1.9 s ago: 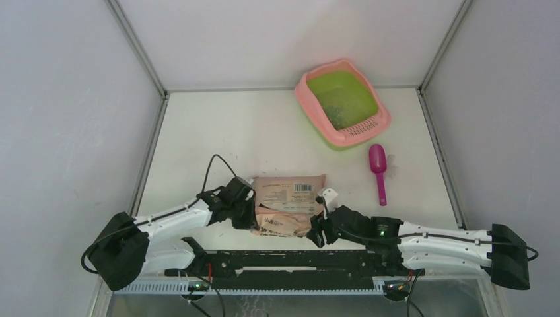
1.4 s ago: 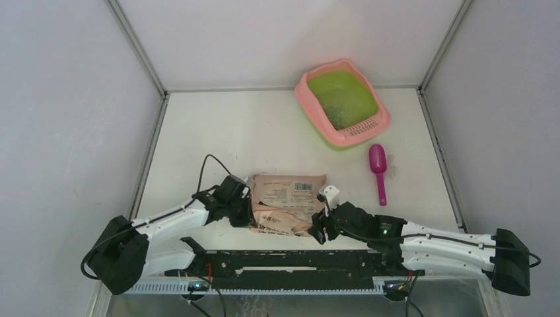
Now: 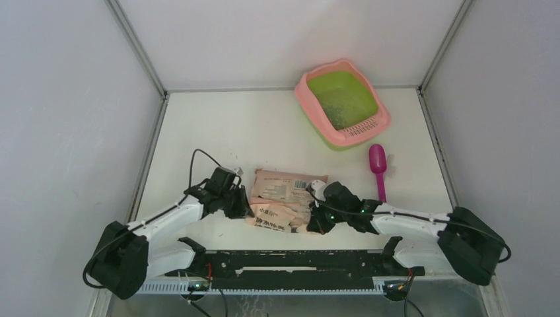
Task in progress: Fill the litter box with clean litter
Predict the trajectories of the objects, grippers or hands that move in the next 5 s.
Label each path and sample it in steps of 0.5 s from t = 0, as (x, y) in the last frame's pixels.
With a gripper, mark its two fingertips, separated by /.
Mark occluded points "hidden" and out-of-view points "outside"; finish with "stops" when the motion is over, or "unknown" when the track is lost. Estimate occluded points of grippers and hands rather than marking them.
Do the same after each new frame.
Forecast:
peach litter bag: (285, 201) (282, 200) (282, 200) (282, 200) (282, 200) (283, 198) (288, 192) (291, 188) stops
robot's left gripper: (250, 215)/(253, 215) (245, 203)/(249, 203) (244, 205)/(244, 205) (258, 222)/(258, 222) (268, 216)/(268, 216) (275, 218)/(275, 218) (277, 211)/(277, 211) (273, 203)/(273, 203) (274, 200)/(274, 200) (280, 190)/(280, 190) (279, 190)/(279, 190)
robot's right gripper: (308, 228)/(308, 228) (300, 231)/(300, 231) (300, 230)/(300, 230) (300, 230)/(300, 230) (299, 228)/(299, 228) (301, 226)/(301, 226) (309, 210)/(311, 210) (315, 211)/(321, 210) (365, 179)/(374, 186) (394, 172)/(401, 181) (392, 171)/(397, 178)

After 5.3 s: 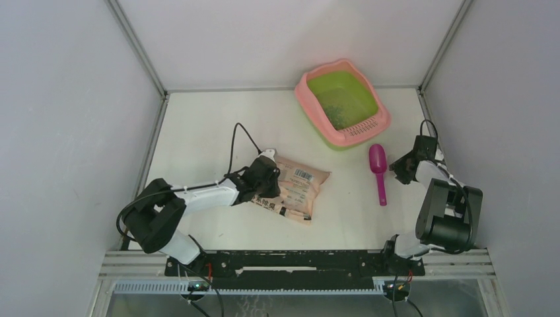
white bag clip: (390, 167) (387, 169) (358, 156) (321, 161) (302, 171) (296, 176) (292, 180) stops
robot's left gripper: (279, 190)/(279, 190) (279, 190)/(279, 190) (282, 184)/(283, 184) (288, 181)/(290, 181) (290, 175)/(291, 175) (291, 173)/(292, 173) (291, 173)/(292, 173) (289, 171)/(290, 171) stops
robot's right gripper: (392, 170)/(397, 176) (396, 164)/(396, 164) (401, 142)/(401, 142) (322, 162)/(322, 162) (308, 168)/(308, 168) (301, 173)/(301, 173) (297, 177)/(297, 177) (296, 183)/(296, 183) (295, 182)/(296, 183) (301, 180)/(304, 181) (296, 181)/(298, 182)

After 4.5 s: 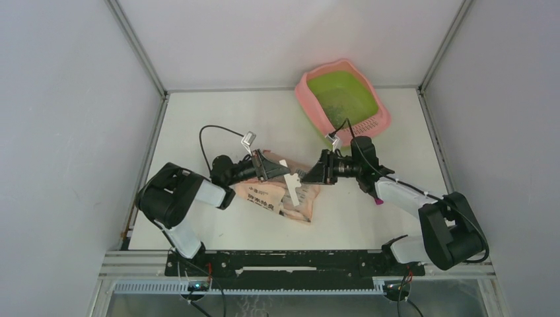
white bag clip: (291, 182) (291, 182) (290, 182) (289, 178) (289, 175) (291, 172) (294, 170) (297, 168) (302, 166) (310, 165) (313, 164)
robot's left gripper: (290, 169)/(290, 169) (291, 169)/(291, 168) (291, 168)/(291, 168) (284, 154)/(284, 153) (288, 157)/(288, 157) (292, 160)/(292, 160) (292, 161)/(292, 161) (289, 158)/(289, 158) (274, 162)/(276, 162) (258, 206)/(264, 206) (251, 215)/(270, 205)
robot's right gripper: (300, 180)/(303, 181) (296, 181)/(298, 182) (295, 181)/(296, 181) (297, 178)/(298, 179) (297, 174)/(298, 174) (293, 173)/(294, 174) (291, 175)/(291, 175) (294, 173)/(294, 173) (311, 166)/(311, 166) (316, 165)/(316, 165) (318, 167)/(318, 167)

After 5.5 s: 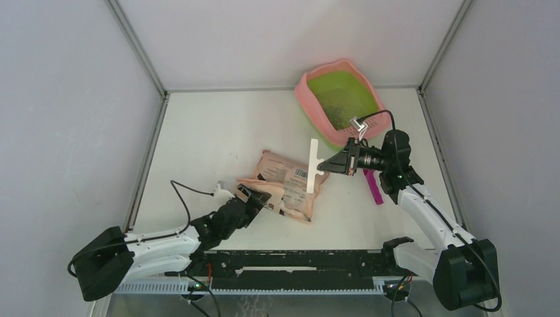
peach litter bag: (285, 186) (285, 186) (285, 186) (285, 186) (285, 185) (282, 182) (282, 179) (281, 175) (276, 182) stops
white bag clip: (313, 166) (313, 166) (312, 166) (312, 167) (313, 172) (314, 175) (309, 177) (310, 176) (307, 176) (309, 180) (310, 183)
robot's left gripper: (258, 209)/(269, 195) (267, 203)/(273, 187) (275, 200)/(277, 186) (276, 200)/(277, 193) (273, 201)/(276, 195) (259, 196)/(267, 190) (261, 186)/(267, 183) (263, 173)/(268, 172) (258, 169)/(263, 168) (242, 206)/(255, 197) (247, 207)/(253, 199)
robot's right gripper: (318, 167)/(318, 167) (317, 167)/(317, 167) (317, 168)/(317, 168) (317, 169)/(317, 169) (318, 173)/(318, 173) (319, 177)/(319, 177) (314, 179)/(314, 179) (317, 176)/(317, 176) (313, 178)/(313, 178) (314, 186)/(314, 186) (318, 184)/(318, 184)

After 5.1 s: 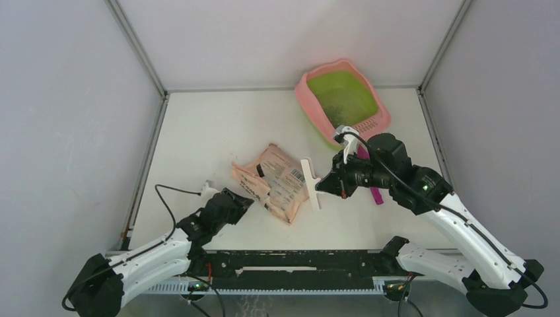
white bag clip: (311, 184) (310, 185) (309, 186) (309, 186) (309, 186) (309, 185) (308, 185) (308, 185) (309, 185) (306, 186) (299, 186)
robot's left gripper: (246, 207)/(251, 200) (246, 202)/(250, 194) (250, 196)/(253, 189) (256, 190)/(259, 184) (262, 187)/(264, 182) (266, 189)/(269, 181) (267, 196)/(271, 187) (267, 195)/(270, 186) (269, 189)/(271, 184) (272, 182)/(273, 181) (273, 172)/(274, 170)

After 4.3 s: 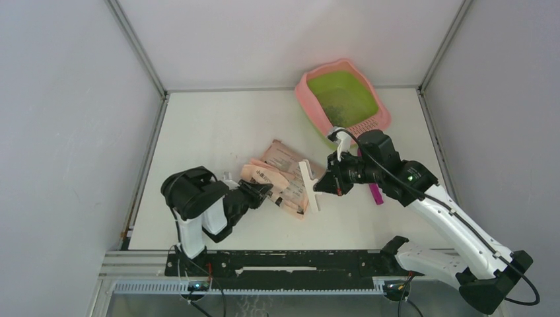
peach litter bag: (281, 178) (280, 176) (280, 174) (271, 184) (260, 197) (260, 198) (261, 198) (262, 198) (263, 198) (263, 197) (268, 188)
white bag clip: (309, 186) (302, 186) (295, 186) (278, 178) (266, 174) (282, 183) (290, 184) (297, 184) (300, 181) (301, 183) (294, 186)
robot's left gripper: (270, 186)/(272, 183) (273, 179)/(274, 178) (267, 173)/(269, 172) (259, 161)/(260, 160) (263, 158)/(264, 157) (230, 171)/(246, 159) (220, 203)/(223, 198) (217, 221)/(227, 203) (229, 214)/(237, 195) (238, 203)/(239, 196) (239, 193)/(239, 192)
robot's right gripper: (316, 186)/(316, 186) (318, 191)/(318, 191) (304, 186)/(304, 186) (277, 183)/(277, 183) (274, 179)/(274, 179) (293, 182)/(293, 182) (302, 184)/(302, 184) (304, 184)/(304, 184) (308, 181)/(308, 181) (309, 182)/(309, 182) (306, 185)/(306, 185)

